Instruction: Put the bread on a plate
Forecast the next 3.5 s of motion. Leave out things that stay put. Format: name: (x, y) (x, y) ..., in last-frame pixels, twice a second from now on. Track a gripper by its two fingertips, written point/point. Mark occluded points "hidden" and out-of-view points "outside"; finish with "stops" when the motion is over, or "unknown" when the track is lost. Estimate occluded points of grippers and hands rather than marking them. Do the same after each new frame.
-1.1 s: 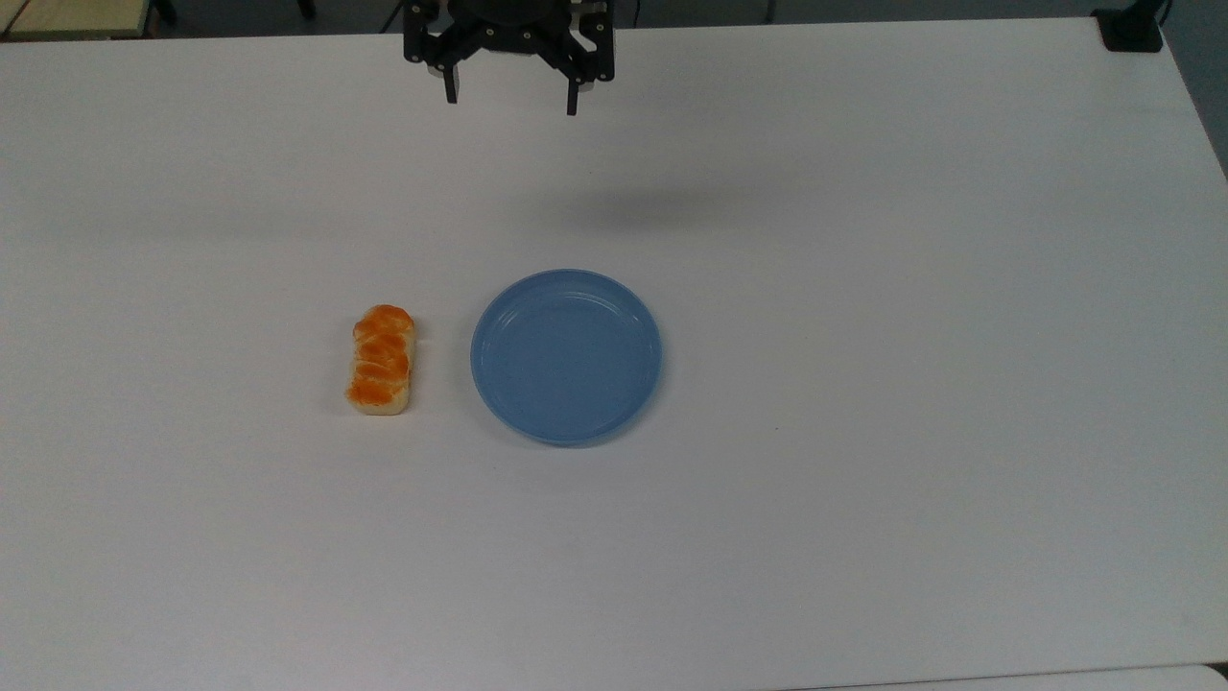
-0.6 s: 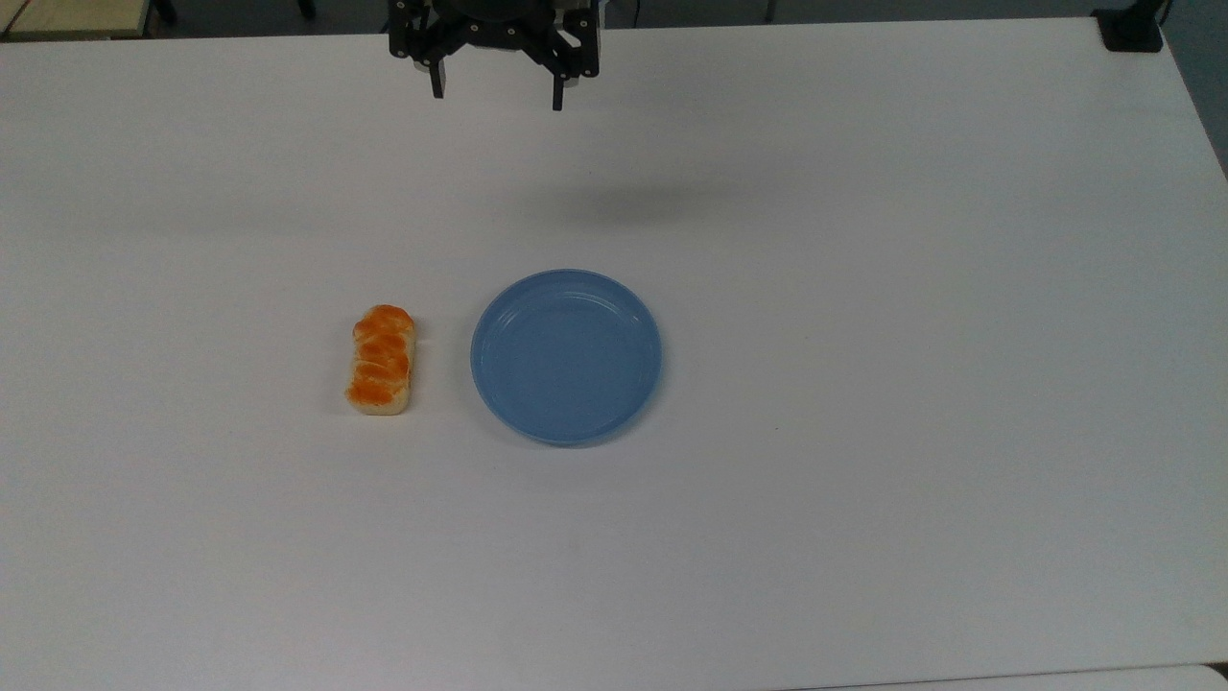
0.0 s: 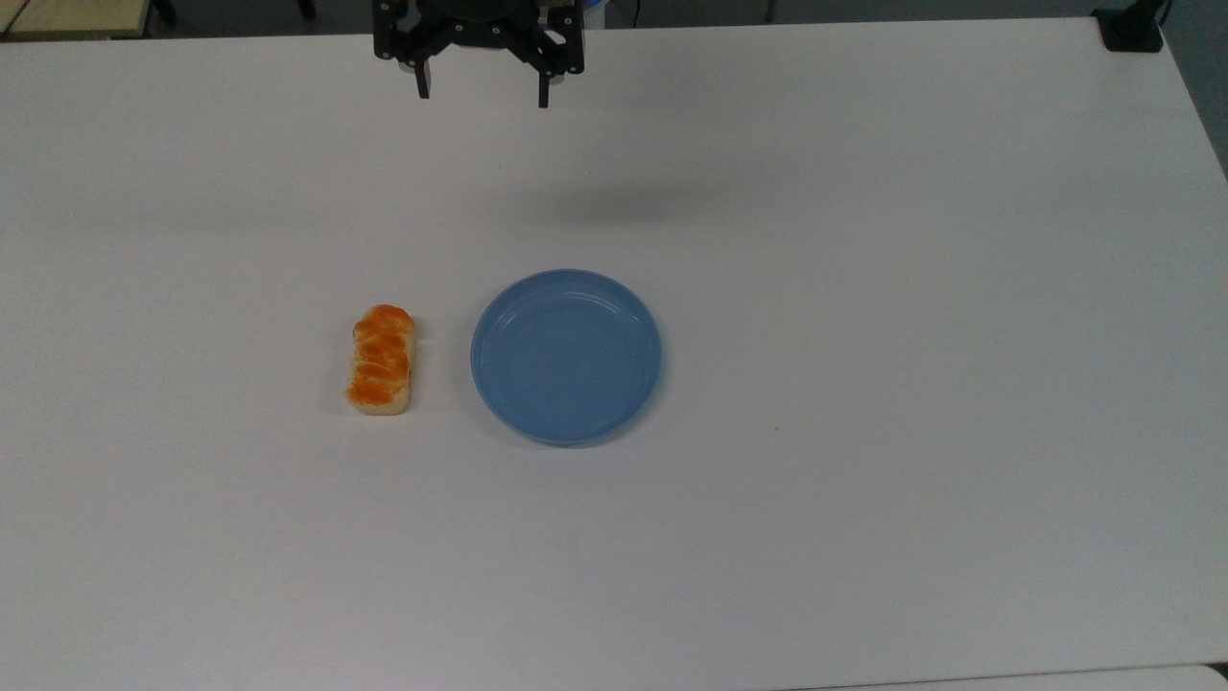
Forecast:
golden bread loaf: (382, 359) (382, 359) (382, 359) (382, 359) (382, 361) (379, 367) (509, 348) (556, 352)
gripper: (429, 90)/(535, 98) (327, 195)/(428, 206) (299, 303)/(386, 313) (316, 340)/(399, 348) (329, 351)/(406, 359) (356, 378)/(396, 381) (477, 352)/(518, 350) (545, 367)/(587, 365)

